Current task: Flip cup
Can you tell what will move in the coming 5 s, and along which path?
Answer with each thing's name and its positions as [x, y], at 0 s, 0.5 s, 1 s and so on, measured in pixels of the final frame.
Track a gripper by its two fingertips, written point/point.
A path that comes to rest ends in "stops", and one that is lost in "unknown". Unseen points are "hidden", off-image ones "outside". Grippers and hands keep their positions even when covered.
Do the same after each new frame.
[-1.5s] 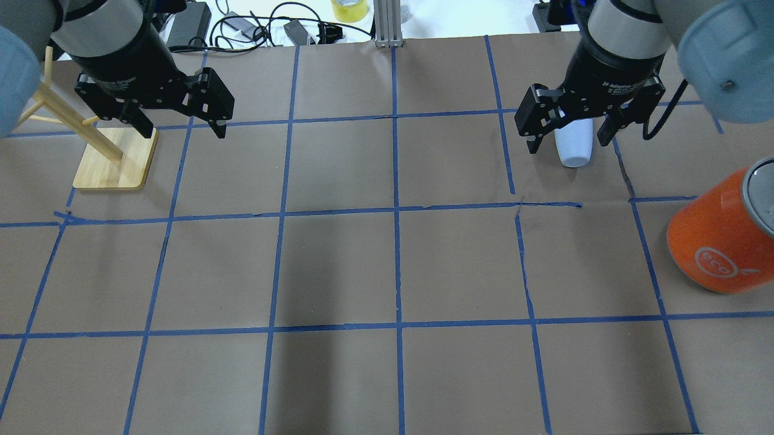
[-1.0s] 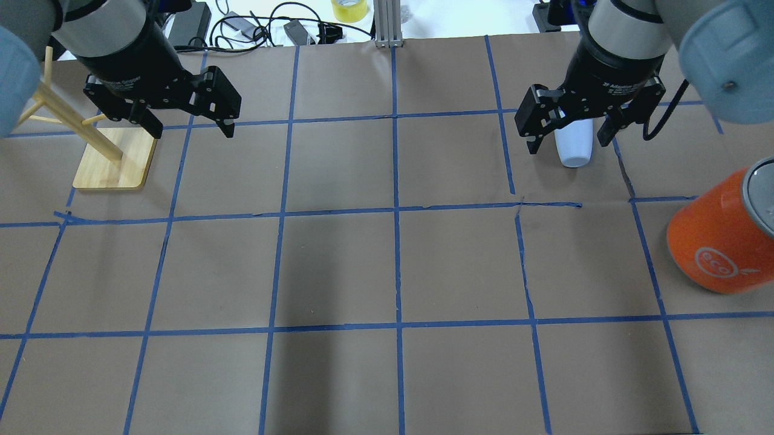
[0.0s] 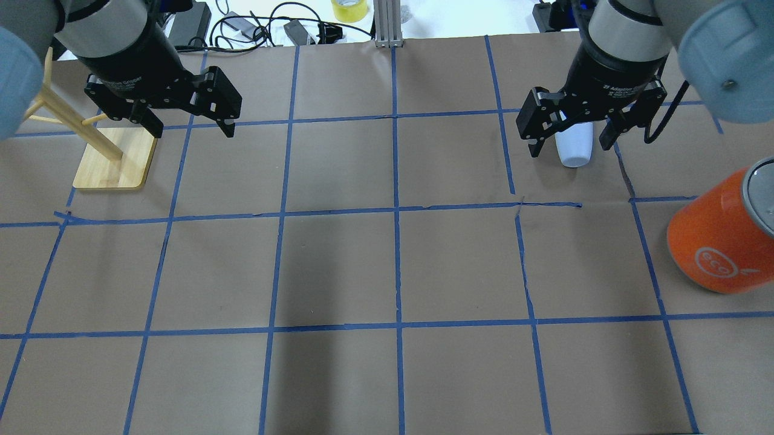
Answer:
pale blue cup: [573, 138] [573, 138] [573, 138] [573, 138] [573, 138] [575, 138] [576, 138] [578, 139] [534, 134] [480, 127] [425, 122]
robot's right gripper: [535, 151]/[600, 145] [542, 145]/[607, 141] [572, 121]/[633, 122] [565, 113]/[617, 113] [567, 124]/[614, 125] [561, 138]/[605, 139] [557, 143]/[599, 145] [560, 141]/[595, 142] [556, 128]/[590, 124] [489, 127]/[517, 111] [418, 139]/[437, 114]

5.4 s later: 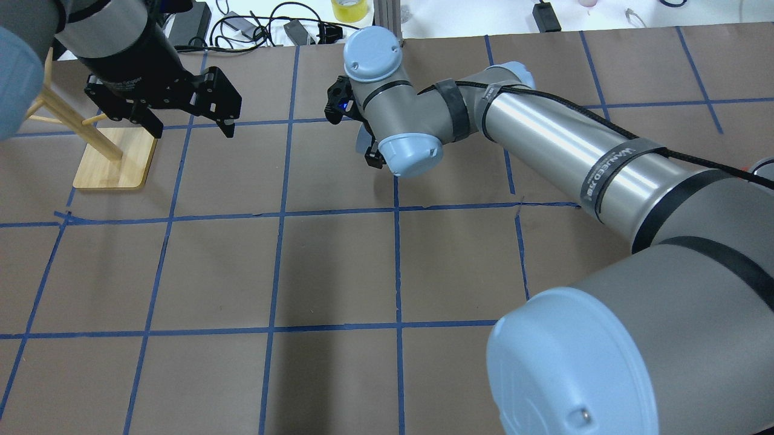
pale blue cup: [380, 145] [358, 166] [349, 183] [345, 189] [342, 194] stops
robot's left gripper: [164, 133]/[229, 132] [164, 134]/[229, 132] [164, 134]/[229, 132] [164, 134]/[229, 132] [164, 134]/[229, 132] [165, 136]/[230, 134] [167, 141]/[230, 137] [208, 157]/[257, 145] [263, 175]/[299, 159] [295, 175]/[324, 156] [302, 183]/[329, 166]
robot's right gripper: [385, 159]/[397, 129] [362, 180]/[369, 149] [356, 197]/[358, 166] [349, 205]/[350, 174] [347, 209]/[348, 173] [351, 187]/[357, 146] [416, 169]/[451, 142] [514, 148]/[567, 145] [546, 131]/[608, 136] [552, 135]/[620, 140] [545, 144]/[613, 147]

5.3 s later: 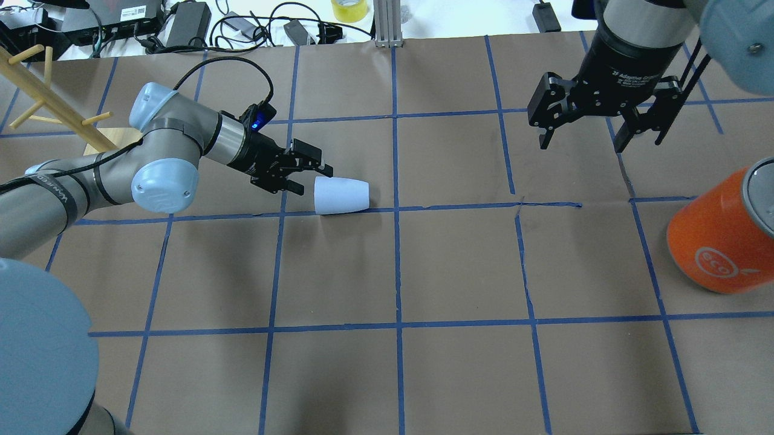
pale blue cup: [341, 195] [341, 195] [341, 194] [346, 193] [337, 186] [310, 171] [240, 143] [212, 127] [219, 136] [222, 144] [225, 144]
robot's left gripper: [305, 189]/[331, 172] [315, 192]/[339, 173] [326, 193]/[348, 173] [337, 184]/[347, 176] [341, 173]/[343, 172] [318, 156]/[320, 154] [250, 133]/[252, 132] [228, 118]/[231, 118] [234, 130]/[237, 130] [237, 137]/[239, 137] [217, 127]/[245, 127]

